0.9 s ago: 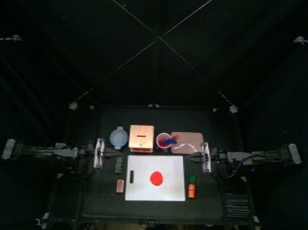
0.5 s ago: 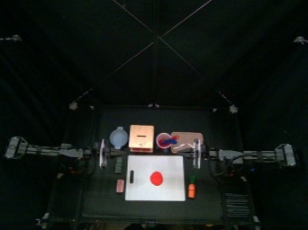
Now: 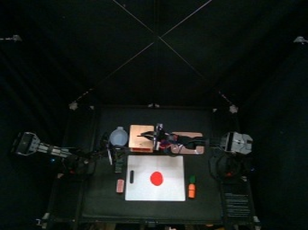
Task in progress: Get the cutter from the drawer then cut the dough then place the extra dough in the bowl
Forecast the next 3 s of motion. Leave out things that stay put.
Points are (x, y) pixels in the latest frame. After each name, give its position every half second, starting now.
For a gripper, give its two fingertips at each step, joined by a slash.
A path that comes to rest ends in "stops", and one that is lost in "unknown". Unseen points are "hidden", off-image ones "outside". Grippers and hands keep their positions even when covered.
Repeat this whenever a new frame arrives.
left gripper: (130, 149)/(129, 153) (134, 150)/(132, 154) (142, 151)/(140, 155) (145, 151)/(142, 154) (144, 152)/(143, 154) (144, 153)/(143, 154) (143, 157)/(142, 158)

